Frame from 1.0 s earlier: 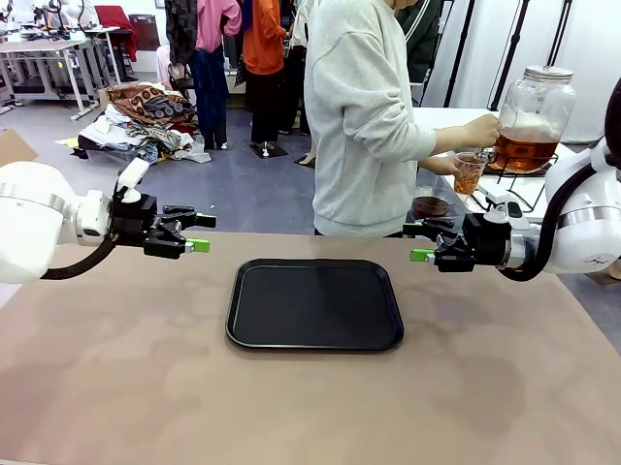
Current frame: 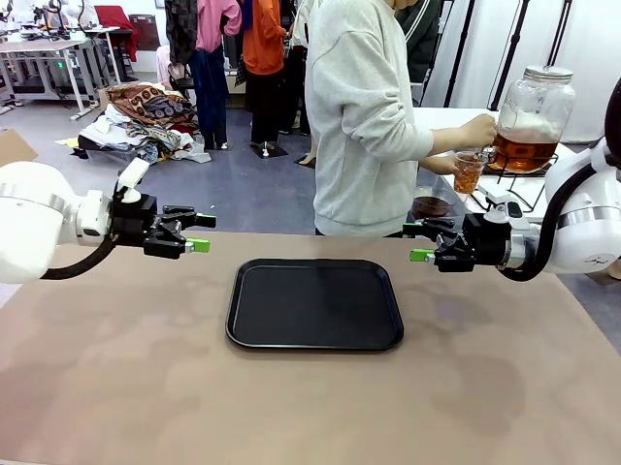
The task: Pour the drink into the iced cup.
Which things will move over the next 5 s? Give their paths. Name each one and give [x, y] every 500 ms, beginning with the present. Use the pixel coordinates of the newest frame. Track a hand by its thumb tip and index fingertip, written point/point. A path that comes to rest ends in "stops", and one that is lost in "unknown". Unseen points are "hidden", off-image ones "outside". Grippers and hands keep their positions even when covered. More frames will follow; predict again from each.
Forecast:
clear plastic cup with iced drink: [468, 173] [464, 173] [459, 174] [450, 172] [444, 149] [460, 121] [474, 129] [484, 135] stops
hand on the left: [493, 131]/[497, 134] [488, 124]/[493, 126] [486, 114]/[493, 119] [483, 119]/[490, 119] [461, 157]/[467, 162] [418, 201]/[421, 207] [408, 209]/[409, 217] [402, 215]/[400, 224] [393, 220]/[389, 228] [375, 223]/[372, 232] [359, 222]/[358, 232]
hand on the right: [462, 173]/[475, 167] [455, 172]/[470, 167] [451, 173]/[465, 166] [442, 171]/[456, 164] [439, 146]/[455, 136] [461, 118]/[471, 110] [478, 128]/[484, 120] [487, 135]/[492, 126] [472, 136]/[476, 121] [451, 135]/[453, 112] outside

